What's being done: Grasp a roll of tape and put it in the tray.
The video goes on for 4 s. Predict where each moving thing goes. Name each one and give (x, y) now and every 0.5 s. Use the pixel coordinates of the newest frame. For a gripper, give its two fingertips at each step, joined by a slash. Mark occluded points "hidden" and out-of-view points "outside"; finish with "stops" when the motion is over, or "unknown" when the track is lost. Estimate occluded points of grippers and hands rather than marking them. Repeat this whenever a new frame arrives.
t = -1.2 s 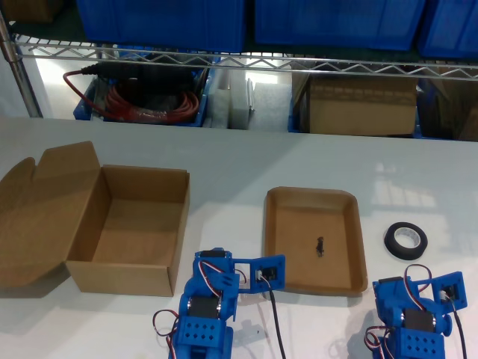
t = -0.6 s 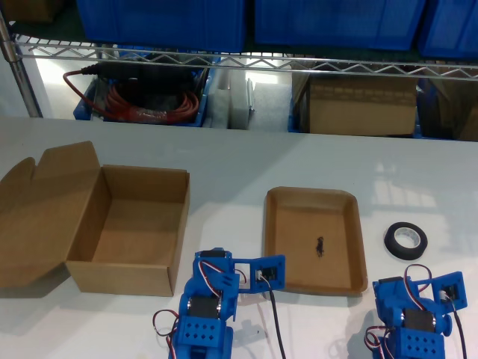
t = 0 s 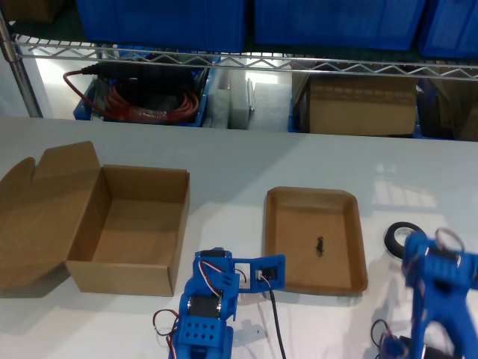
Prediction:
black tape roll: (406, 241) (406, 241) (410, 242) (365, 217) (340, 222) (324, 236) (307, 249) (304, 252) (304, 252)
right gripper: (418, 262)/(408, 256) (423, 254)/(407, 246) (426, 249)/(413, 241) (380, 224)/(371, 218) (375, 235)/(365, 231) (382, 257)/(373, 254) (389, 279)/(381, 278) (392, 288)/(384, 287) (394, 293)/(386, 293)

